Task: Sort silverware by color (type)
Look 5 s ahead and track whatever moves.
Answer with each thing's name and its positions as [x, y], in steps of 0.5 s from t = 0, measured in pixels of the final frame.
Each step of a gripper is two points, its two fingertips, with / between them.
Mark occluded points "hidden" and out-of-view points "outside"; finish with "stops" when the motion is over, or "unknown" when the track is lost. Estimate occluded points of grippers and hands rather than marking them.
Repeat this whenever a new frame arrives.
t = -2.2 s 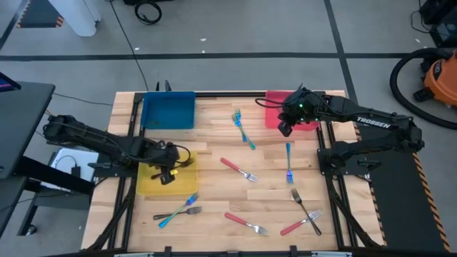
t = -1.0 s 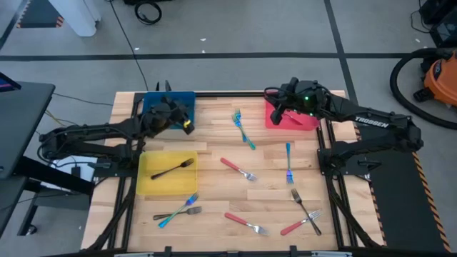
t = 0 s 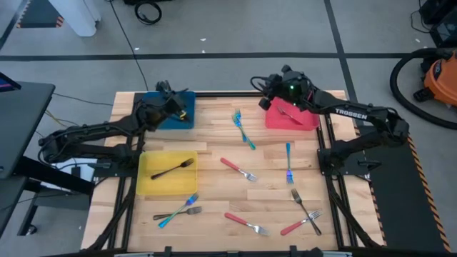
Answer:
iridescent fork with green-blue handle: [243, 131] [243, 131] [243, 131] [243, 131] [243, 131] [243, 131] [243, 130] [243, 129] [242, 130] [235, 125] [224, 116]
robot's left gripper: [189, 88]/[191, 90] [179, 73]/[181, 75] [179, 73]/[181, 75] [181, 78]/[183, 80] stops
robot's right gripper: [258, 83]/[261, 78] [261, 73]/[265, 69] [249, 91]/[251, 87] [242, 113]/[245, 109] [242, 128]/[244, 124] [241, 134]/[244, 131] [241, 134]/[244, 131] [243, 133]/[243, 132] [241, 133]/[242, 133] [237, 128]/[237, 128] [224, 114]/[225, 113]

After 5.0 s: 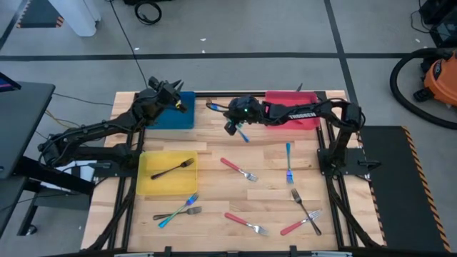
iridescent fork with green-blue handle: [224, 116] [217, 94] [214, 82] [210, 86] [205, 93] [202, 97] [201, 98] [200, 99] [198, 98] hidden hidden
robot's left gripper: [182, 81]/[184, 83] [176, 76]/[178, 77] [170, 71]/[173, 72] [184, 79]/[187, 83] [196, 92]/[199, 98] [199, 93]/[201, 99] [204, 93]/[206, 98] [205, 95]/[205, 95] [204, 94]/[205, 94] [195, 88]/[195, 88] [183, 94]/[183, 94]
robot's right gripper: [224, 114]/[225, 113] [217, 93]/[217, 93] [214, 82]/[215, 81] [213, 84]/[213, 84] [207, 94]/[208, 94] [205, 99]/[206, 99] [205, 101]/[205, 100] [205, 101]/[205, 100] [205, 101]/[205, 100] [210, 102]/[210, 101] [222, 105]/[222, 104]

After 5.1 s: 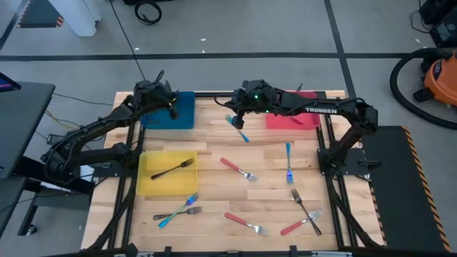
robot's left gripper: [180, 96]/[180, 96] [172, 103]/[172, 103] [170, 108]/[170, 108] [171, 111]/[171, 111] [172, 108]/[174, 110] [188, 104]/[190, 106] [203, 112]/[204, 115] [210, 129]/[211, 132] [210, 148]/[209, 151] [206, 163]/[205, 166] [205, 164]/[204, 168]
robot's right gripper: [225, 105]/[225, 104] [242, 94]/[243, 93] [249, 90]/[250, 89] [249, 91]/[250, 89] [250, 91]/[250, 90] [249, 106]/[249, 105] [245, 120]/[246, 118] [247, 151]/[248, 146] [243, 170]/[244, 166] [235, 171]/[237, 167] [239, 171]/[240, 167]

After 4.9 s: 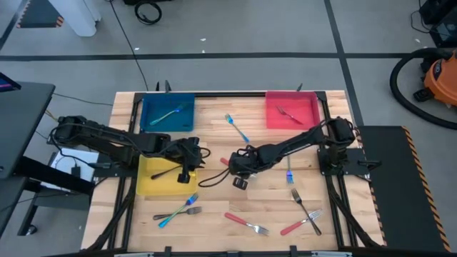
pink-handled fork: [239, 170] [239, 170] [239, 169] [238, 168] [239, 162] [256, 126] [274, 109] [283, 109] [285, 112] stops
robot's right gripper: [238, 172]/[239, 168] [240, 172]/[241, 168] [240, 173]/[241, 169] [241, 169]/[241, 168] [242, 163]/[243, 162] [259, 129]/[260, 128] [282, 110]/[283, 109] [290, 107]/[291, 107] [291, 113]/[291, 112] stops

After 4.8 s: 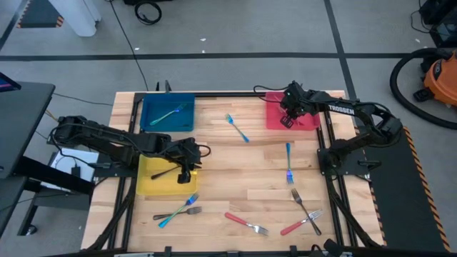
robot's left gripper: [202, 164]/[201, 168] [202, 164]/[201, 168] [207, 161]/[207, 165] [204, 169]/[204, 174] [191, 176]/[192, 181] [183, 191]/[185, 196] [182, 201]/[184, 207] [182, 203]/[185, 208] [183, 205]/[185, 210] stops
robot's right gripper: [289, 113]/[289, 112] [287, 109]/[290, 106] [286, 107]/[288, 105] [285, 106]/[288, 103] [285, 106]/[288, 103] [285, 106]/[288, 103] [280, 99]/[283, 97] [276, 100]/[279, 97] [273, 103]/[276, 100] stops

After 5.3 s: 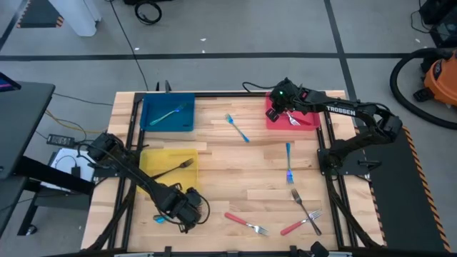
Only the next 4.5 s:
iridescent fork with turquoise handle: [179, 211] [176, 191] [182, 158] [185, 124] [170, 107] stops
robot's left gripper: [186, 210]/[186, 210] [183, 188]/[183, 189] [196, 155]/[196, 156] [190, 123]/[190, 124] [177, 105]/[177, 106] [178, 102]/[178, 102] [180, 106]/[180, 107] [181, 110]/[181, 111] [177, 108]/[178, 109] [175, 106]/[176, 108]

